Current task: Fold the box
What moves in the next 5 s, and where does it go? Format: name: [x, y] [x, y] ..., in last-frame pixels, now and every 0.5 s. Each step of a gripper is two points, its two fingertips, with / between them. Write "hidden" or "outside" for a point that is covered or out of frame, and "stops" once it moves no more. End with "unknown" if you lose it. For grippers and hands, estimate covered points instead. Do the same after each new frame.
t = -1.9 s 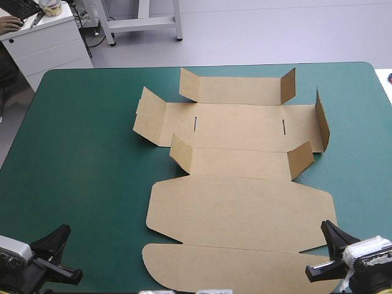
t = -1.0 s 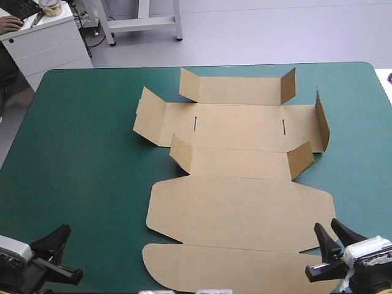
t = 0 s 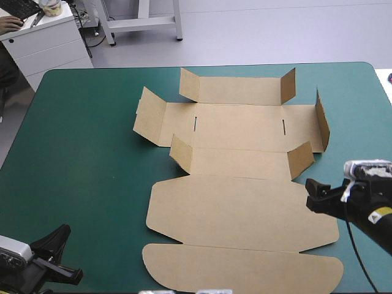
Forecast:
brown cardboard box: [239, 180] [239, 180] [239, 180] [241, 181] [250, 177] [249, 174] [227, 179] [211, 183] [211, 186] [210, 189] [209, 191]
left gripper: [64, 225]/[69, 227] [64, 225]/[69, 227] [64, 225]/[69, 227] [64, 225]/[69, 227] [63, 223]/[68, 225] [61, 217]/[66, 219] [62, 208]/[67, 210] [62, 201]/[67, 203] [62, 201]/[67, 203] [62, 201]/[67, 203] [64, 198]/[69, 200]
right gripper: [308, 180]/[347, 180] [302, 162]/[335, 162] [296, 154]/[325, 153] [296, 159]/[314, 158] [302, 145]/[306, 144] [289, 125]/[293, 122] [254, 118]/[256, 115] [225, 115]/[226, 110] [218, 120]/[219, 116] [212, 125]/[212, 121] [215, 128]/[218, 123]

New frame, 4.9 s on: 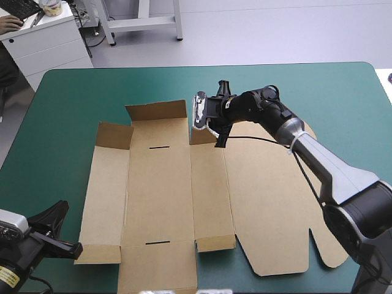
left gripper: [62, 201]/[67, 203] [70, 188]/[74, 190] [77, 175]/[82, 177] [91, 157]/[96, 158] [101, 143]/[106, 145] [75, 149]/[79, 151] [46, 151]/[50, 154] [42, 157]/[35, 162] [74, 172]/[47, 183] [95, 194]/[68, 209] [113, 207]/[89, 224]
right gripper: [206, 129]/[207, 125] [240, 125]/[250, 118] [273, 120]/[293, 111] [291, 128]/[318, 118] [313, 173]/[341, 163] [323, 193]/[356, 184] stops

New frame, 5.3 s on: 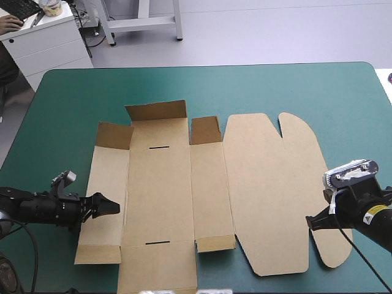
brown cardboard box: [209, 191] [210, 191] [209, 191] [206, 191] [207, 185] [217, 183] [213, 186] [212, 188] [212, 193] stops
left gripper: [119, 209]/[96, 225] [116, 208]/[113, 212] [113, 197]/[111, 201] [112, 178]/[110, 182] [131, 130]/[131, 135] [163, 114]/[165, 119] [188, 114]/[188, 119] [190, 119]/[190, 124] [190, 132]/[190, 137] [188, 135]/[188, 140] [186, 134]/[186, 139]
right gripper: [325, 192]/[357, 183] [325, 192]/[357, 183] [325, 191]/[357, 182] [325, 189]/[357, 181] [326, 184]/[359, 175] [331, 170]/[366, 162] [331, 171]/[366, 162] [331, 171]/[366, 162] [331, 170]/[366, 162] [336, 153]/[374, 148] [345, 120]/[388, 121]

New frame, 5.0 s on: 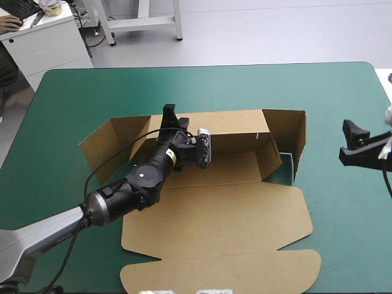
brown cardboard box: [209, 192] [209, 192] [209, 192] [208, 193] [206, 193] [204, 193] [203, 193] [202, 192] [203, 192] [214, 188] [229, 182]
left gripper: [186, 134]/[186, 139] [186, 134]/[186, 139] [186, 134]/[186, 138] [186, 134]/[186, 139] [185, 134]/[185, 139] [182, 133]/[182, 138] [182, 133]/[182, 138] [182, 133]/[182, 138] [182, 132]/[182, 138] [195, 122]/[193, 143] [219, 116]/[211, 157]
right gripper: [346, 121]/[390, 123] [309, 76]/[347, 72] [279, 90]/[309, 85] [280, 108]/[309, 105] [280, 128]/[304, 128] [273, 149]/[285, 156] [255, 155]/[269, 162] [243, 151]/[260, 154] [252, 138]/[269, 134] [262, 130]/[273, 127] [274, 124]/[279, 122]

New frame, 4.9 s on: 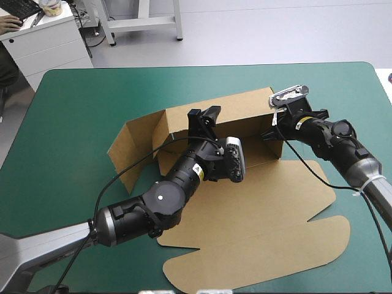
brown cardboard box: [228, 182] [230, 181] [230, 181] [230, 181] [230, 182] [230, 182] [233, 195] [238, 192] [235, 190] [232, 187] [231, 185]
left gripper: [217, 108]/[210, 150] [223, 137]/[215, 175] [218, 122]/[224, 151] [121, 69]/[137, 82] [96, 111]/[106, 118] [73, 150]/[79, 151] [63, 160]/[69, 162] [63, 160]/[69, 162] [64, 161]/[69, 163] stops
right gripper: [273, 124]/[279, 122] [274, 123]/[280, 121] [274, 123]/[280, 121] [274, 123]/[280, 121] [275, 123]/[280, 122] [275, 124]/[281, 122] [286, 131]/[291, 130] [281, 122]/[287, 121] [278, 121]/[289, 119] [275, 120]/[292, 116] [272, 120]/[292, 116]

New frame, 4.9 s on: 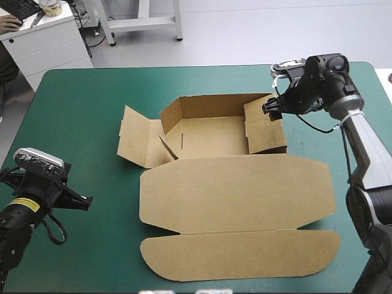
brown cardboard box: [230, 185] [233, 187] [235, 188] [239, 186] [252, 173] [264, 160] [262, 158] [257, 165] [235, 156] [228, 149] [229, 149]
left gripper: [65, 163]/[70, 165] [65, 164]/[71, 166] [66, 165]/[71, 167] [67, 166]/[73, 167] [72, 164]/[78, 165] [78, 162]/[82, 163] [123, 171]/[125, 174] [127, 141]/[127, 144] [125, 132]/[126, 136] [132, 125]/[133, 128] [144, 125]/[145, 130]
right gripper: [273, 119]/[293, 115] [272, 122]/[287, 119] [271, 125]/[281, 123] [277, 123]/[282, 121] [302, 105]/[308, 103] [327, 86]/[333, 85] [329, 82]/[335, 80] [322, 88]/[328, 86] [289, 82]/[295, 80] [272, 76]/[278, 74] [265, 75]/[271, 73]

